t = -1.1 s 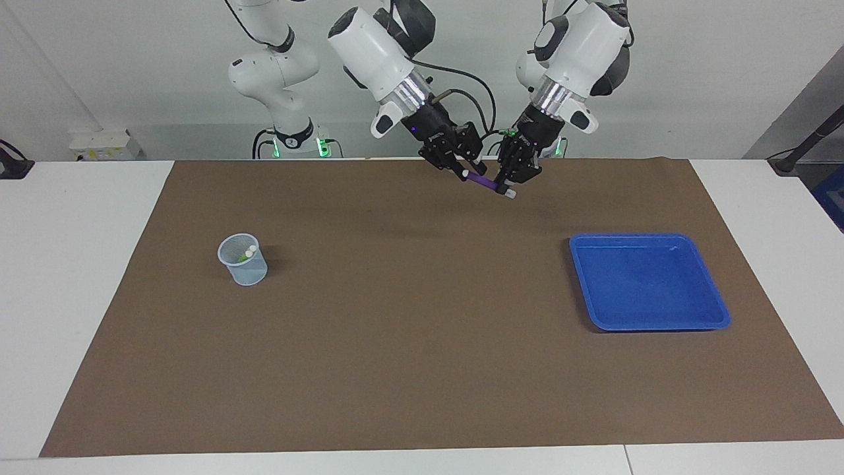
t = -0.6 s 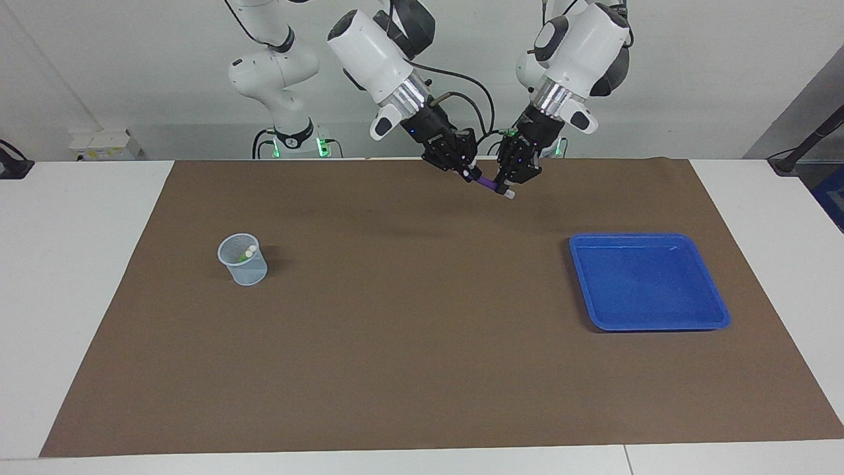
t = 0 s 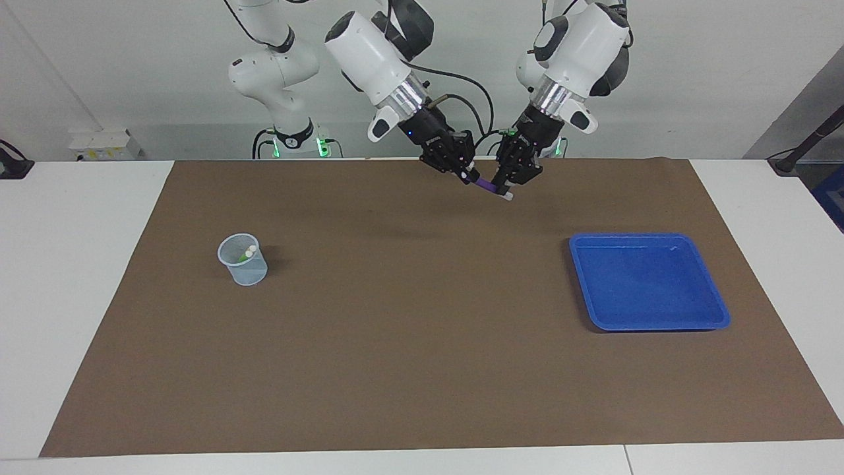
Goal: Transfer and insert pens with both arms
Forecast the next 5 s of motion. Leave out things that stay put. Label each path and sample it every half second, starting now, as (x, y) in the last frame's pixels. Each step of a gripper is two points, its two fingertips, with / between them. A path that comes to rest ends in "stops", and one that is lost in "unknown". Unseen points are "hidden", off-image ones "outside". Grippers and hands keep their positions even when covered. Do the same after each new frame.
purple pen: (487, 186) (465, 197) (389, 210) (285, 215) (233, 231) (230, 245) (236, 254) (244, 257) stops
robot's left gripper: (500, 194)/(495, 188) (509, 196)/(493, 174) (528, 188)/(533, 170) (583, 172)/(603, 164) (614, 163)/(648, 161) (626, 164)/(662, 162) (626, 169)/(665, 169) (635, 172)/(675, 173) (636, 187)/(677, 188) (647, 188)/(693, 187) (636, 189)/(682, 188)
robot's right gripper: (470, 182)/(477, 180) (450, 195)/(457, 193) (382, 210)/(390, 208) (286, 213)/(294, 209) (217, 227)/(225, 223) (230, 243)/(238, 239) (224, 250)/(243, 241) (205, 215)/(246, 197) (194, 184)/(239, 168) (196, 214)/(244, 201) (193, 216)/(241, 204)

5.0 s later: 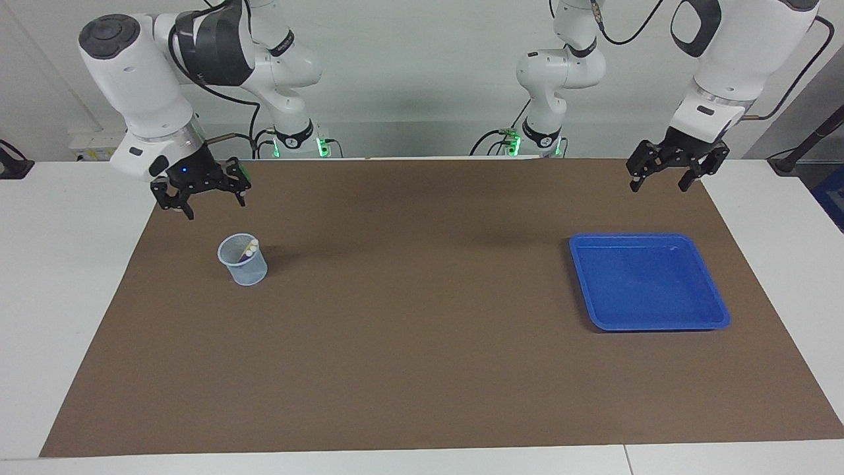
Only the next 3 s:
robot's right gripper: (193, 216)/(241, 204) (193, 215)/(241, 204) (188, 210)/(237, 202) (197, 205)/(245, 199) (200, 194)/(249, 188) stops

